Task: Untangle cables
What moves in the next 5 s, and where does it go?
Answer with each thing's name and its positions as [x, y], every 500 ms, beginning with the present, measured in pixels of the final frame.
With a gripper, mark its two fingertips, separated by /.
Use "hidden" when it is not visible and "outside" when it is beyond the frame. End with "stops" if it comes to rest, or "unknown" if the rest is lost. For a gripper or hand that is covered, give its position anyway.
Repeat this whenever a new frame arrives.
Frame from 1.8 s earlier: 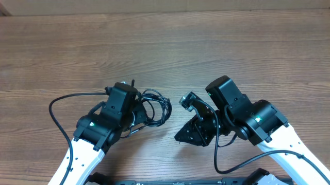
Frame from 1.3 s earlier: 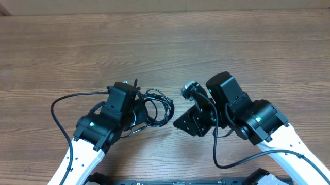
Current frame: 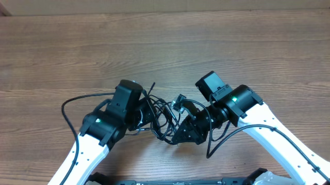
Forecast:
black cable bundle: [162, 119] [155, 107] [155, 105] [161, 107] [164, 105] [163, 107] [161, 107] [164, 106] [170, 106] [170, 109] [167, 113]
robot's left gripper: [154, 109]/[154, 109] [144, 102]/[144, 102] [143, 100]/[143, 100] [149, 100]/[149, 100] [156, 96]/[156, 96] [154, 99]/[154, 99] [143, 98]/[143, 98] [158, 96]/[159, 96] [163, 97]/[163, 97] [168, 95]/[168, 95] [163, 92]/[163, 92]
robot's right gripper: [175, 142]/[175, 142] [174, 145]/[175, 143] [165, 122]/[167, 117] [169, 110]/[173, 107] [172, 108]/[175, 106] [172, 110]/[172, 110] [176, 131]/[176, 131] [177, 121]/[182, 117] [178, 112]/[182, 111] [179, 109]/[179, 109] [168, 117]/[168, 117]

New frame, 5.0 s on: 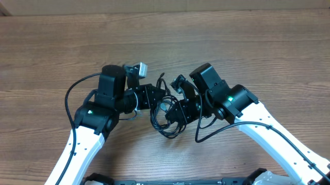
black cable bundle: [167, 113] [165, 111] [160, 105] [159, 103] [159, 105] [159, 107] [160, 108] [160, 111] [158, 116] [154, 121] [156, 127]
robot's left gripper: [163, 92]/[163, 92] [154, 93]/[154, 93] [143, 93]/[143, 93] [146, 88]/[146, 87] [149, 90]/[149, 90] [149, 91]/[150, 91] [151, 93]/[151, 93] [149, 98]/[149, 98] [145, 108]/[145, 108] [142, 110]/[142, 110] [147, 116]/[147, 116]
robot's right gripper: [168, 117]/[168, 117] [165, 121]/[165, 121] [185, 126]/[185, 126] [185, 119]/[192, 118] [183, 119]/[194, 117] [179, 118]/[194, 117] [170, 113]/[186, 115] [169, 107]/[169, 107] [169, 109]/[171, 110] [178, 117]/[190, 118] [164, 148]/[177, 127]

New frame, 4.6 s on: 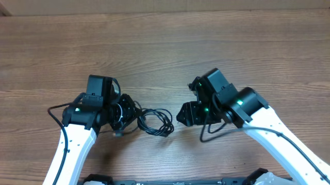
black cable bundle: [153, 122] [157, 128] [157, 125] [157, 124] [160, 123] [156, 126] [156, 127] [157, 126] [159, 123] [154, 122] [151, 124]
robot's left gripper: [140, 112]/[140, 112] [150, 117]/[150, 117] [152, 113]/[152, 113] [154, 110]/[154, 110] [146, 114]/[156, 101] [137, 117]/[142, 102] [143, 119]/[147, 101] [148, 119]/[151, 105] [153, 111]/[153, 109] [147, 111]/[147, 111] [145, 112]/[145, 112]
robot's right gripper: [179, 119]/[192, 118] [162, 152]/[176, 127] [163, 143]/[179, 121] [165, 134]/[165, 133] [167, 123]/[167, 123] [162, 126]/[162, 126] [162, 127]/[162, 127] [163, 126]/[163, 126] [163, 126]/[163, 126] [162, 132]/[166, 122] [151, 151]/[160, 121]

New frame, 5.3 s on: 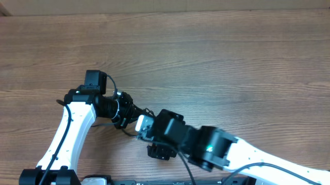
robot's left gripper: [145, 114]/[145, 114] [145, 114]/[145, 113] [145, 110]/[145, 110] [150, 109]/[150, 109] [135, 109]/[135, 109] [134, 110]/[134, 110] [134, 110]/[134, 110] [141, 111]/[141, 111] stops
robot's right gripper: [150, 146]/[158, 119] [154, 127]/[156, 116] [154, 119]/[154, 118] [161, 118]/[161, 118] [181, 99]/[181, 99] [164, 128]/[169, 119] [145, 126]/[147, 123] [143, 128]/[144, 125] [144, 128]/[144, 128] [151, 117]/[151, 117] [151, 118]/[151, 118]

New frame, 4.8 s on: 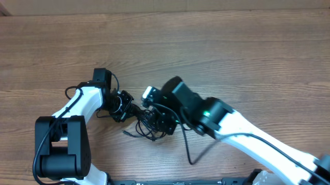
black cable bundle: [147, 124] [148, 125] [148, 126] [148, 126] [147, 122] [147, 111] [146, 104] [144, 105] [147, 111] [150, 111] [154, 103]
robot's left gripper: [139, 112]/[140, 112] [140, 113]/[140, 112] [140, 113]/[140, 112] [140, 112]/[141, 112] [142, 112]/[142, 111] [141, 99]/[141, 99] [138, 88]/[138, 88] [135, 96]/[135, 96] [133, 99]/[133, 98] [128, 99]/[128, 99] [132, 91]/[132, 91]
robot's right gripper: [149, 121]/[153, 114] [153, 113]/[153, 113] [147, 123]/[150, 118] [144, 126]/[146, 122] [147, 121]/[147, 121] [155, 119]/[155, 119] [168, 131]/[171, 126] [143, 139]/[147, 127] [141, 145]/[147, 129] [141, 143]/[147, 128] [162, 125]/[162, 125]

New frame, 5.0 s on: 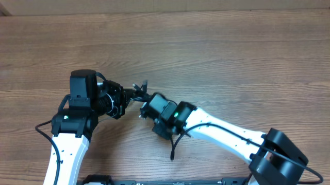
black cable bundle: [154, 103] [160, 95] [147, 103] [149, 111] [152, 105] [154, 96] [154, 95] [155, 104] [153, 105] [149, 101] [144, 97]
robot's left gripper: [132, 91]/[132, 91] [133, 86]/[133, 86] [122, 79]/[122, 79] [129, 92]/[129, 92] [131, 83]/[132, 83] [137, 64]/[137, 64] [136, 75]/[136, 75] [129, 86]/[129, 86] [131, 86]/[131, 86] [122, 76]/[122, 75] [111, 78]/[111, 78]
robot's right gripper: [162, 125]/[162, 125] [169, 119]/[170, 118] [160, 132]/[160, 132] [180, 106]/[180, 106] [192, 101]/[208, 87] [215, 84]/[242, 86] [218, 83]/[240, 84] [195, 116]/[206, 98] [158, 124]/[168, 103] [162, 130]/[173, 115] [160, 137]/[172, 119]

